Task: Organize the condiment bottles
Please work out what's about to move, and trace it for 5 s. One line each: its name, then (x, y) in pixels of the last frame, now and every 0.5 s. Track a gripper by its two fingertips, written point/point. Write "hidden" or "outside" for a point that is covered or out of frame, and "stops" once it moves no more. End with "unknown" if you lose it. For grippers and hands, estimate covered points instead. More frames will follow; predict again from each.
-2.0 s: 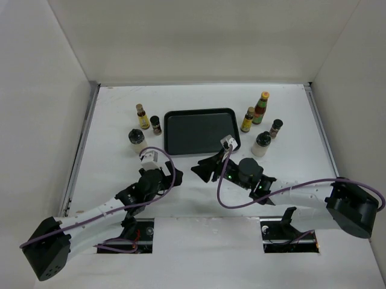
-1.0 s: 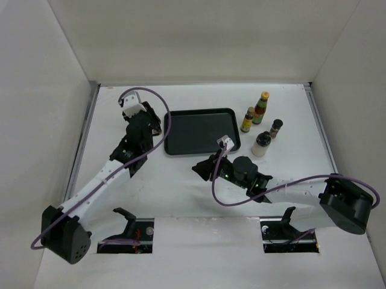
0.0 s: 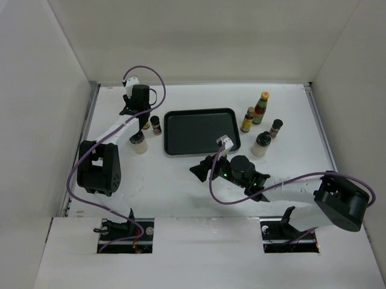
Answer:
small yellow-label bottle: (142, 117) hidden (173, 100) hidden hidden hidden (171, 111) stops
small yellow-label bottle: (247, 120) (247, 120) (247, 120) (247, 120) (247, 120) (247, 120) (247, 120) (247, 120) (247, 120) (244, 118) (213, 103)
robot's left gripper: (136, 109)/(143, 107) (131, 96)/(138, 93) (171, 96)/(177, 96) (173, 103)/(180, 102) (169, 103)/(175, 103) (160, 105)/(179, 102) (147, 103)/(158, 99) (161, 129)/(166, 128) (162, 145)/(173, 143) (163, 145)/(175, 143) (156, 145)/(167, 142)
robot's right gripper: (190, 168)/(200, 162) (191, 166)/(201, 160) (194, 161)/(204, 156) (195, 159)/(205, 155) (195, 159)/(205, 155) (196, 159)/(205, 155) (198, 158)/(205, 155) (211, 142)/(212, 142) (243, 105)/(258, 108) (247, 108)/(254, 109) (214, 93)/(221, 93)

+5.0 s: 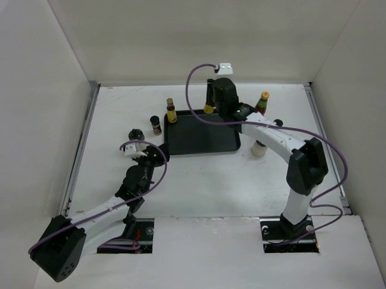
small yellow-label bottle: (210, 101) (185, 110) (183, 110) stops
robot's left gripper: (155, 145)/(167, 142) (153, 144)/(164, 141) (154, 145)/(165, 142) (154, 145)/(165, 142) (160, 134)/(169, 131) (157, 120)/(168, 117) (150, 120)/(162, 117) (149, 120)/(159, 118) (150, 120)/(159, 118) (187, 107)/(196, 106) (190, 102)/(199, 102)
robot's right gripper: (209, 92)/(216, 92) (182, 101)/(188, 99) (180, 101)/(186, 100) (175, 100)/(187, 98) (207, 103)/(209, 103) (217, 153)/(228, 152) (217, 149)/(228, 148) (215, 152)/(227, 151) (215, 149)/(228, 148) (219, 148)/(233, 147) (219, 148)/(233, 148)

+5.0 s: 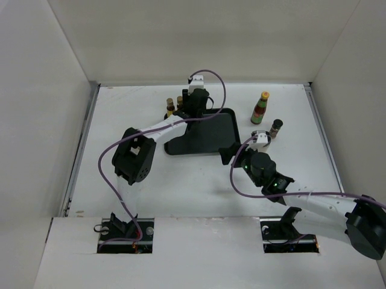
small black-capped spice jar: (276, 128) (276, 128) (276, 128) (276, 128) (276, 128) (276, 128) (276, 128) hidden hidden hidden (202, 112)
robot's left gripper: (190, 102)/(199, 102) (187, 105)/(196, 105) (186, 104)/(196, 105) (189, 105)/(202, 107) (193, 91)/(202, 91) (173, 138)/(177, 138) (175, 156)/(188, 156) (180, 158)/(193, 159) (173, 153)/(186, 154) (161, 151)/(174, 149) (161, 152)/(174, 150)
robot's right gripper: (219, 148)/(233, 148) (219, 149)/(233, 148) (219, 148)/(234, 148) (220, 148)/(234, 147) (224, 147)/(231, 147) (242, 117)/(248, 118) (275, 110)/(291, 118) (273, 121)/(282, 124) (274, 101)/(284, 105) (214, 89)/(224, 89) (198, 105)/(207, 104)

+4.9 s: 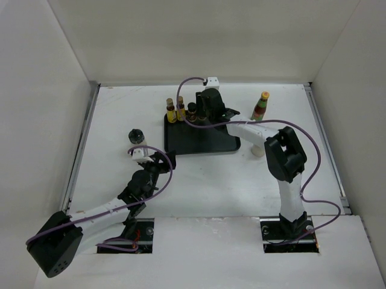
white shaker bottle with black cap: (261, 144) (261, 144) (261, 144) (261, 144) (261, 144) (261, 144) (261, 144) (261, 144) hidden hidden (215, 113)
robot's right gripper: (199, 106)/(208, 105) (196, 108)/(205, 108) (193, 106)/(205, 106) (198, 113)/(211, 113) (200, 117)/(201, 117) (198, 119)/(200, 119) (198, 117)/(202, 118) (229, 116)/(246, 119) (254, 133)/(273, 139) (256, 134)/(270, 138) (218, 104)/(232, 105)

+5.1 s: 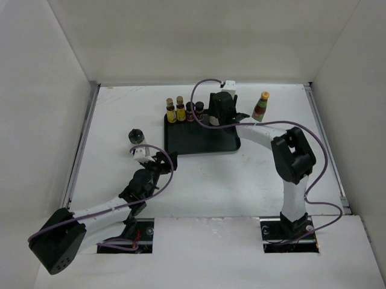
robot's left gripper: (163, 153)/(176, 151) (162, 153)/(175, 151) (162, 153)/(175, 151) (160, 152)/(171, 150) (141, 145)/(155, 138) (129, 147)/(144, 139) (128, 136)/(143, 129) (129, 137)/(144, 131) (129, 142)/(145, 136) (130, 139)/(144, 133) (133, 135)/(147, 131)
robot's right gripper: (213, 106)/(226, 107) (207, 104)/(220, 105) (205, 103)/(222, 104) (218, 106)/(221, 107) (221, 112)/(223, 113) (222, 117)/(225, 118) (211, 136)/(224, 139) (211, 155)/(226, 155) (212, 155)/(228, 154) (210, 158)/(226, 157) (218, 158)/(234, 158)

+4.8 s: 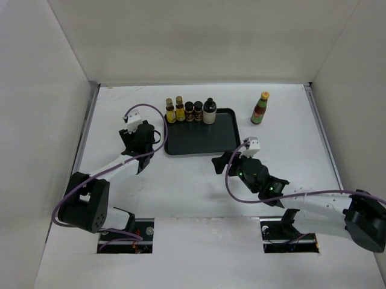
robot's left gripper: (130, 138)/(143, 133) (160, 125)/(175, 123) (211, 114)/(225, 116) (223, 110)/(235, 112) (222, 107)/(235, 109) (220, 104)/(236, 107) (221, 105)/(241, 109) (230, 86)/(247, 89) (161, 122)/(173, 119) (130, 152)/(146, 139) (134, 152)/(149, 140)
robot's right gripper: (213, 158)/(229, 158) (234, 152)/(250, 155) (242, 152)/(257, 158) (244, 154)/(259, 160) (244, 155)/(259, 160) (244, 155)/(259, 160) (244, 155)/(259, 160) (246, 157)/(254, 160) (245, 126)/(261, 132) (259, 90)/(278, 97) (256, 96)/(271, 99)

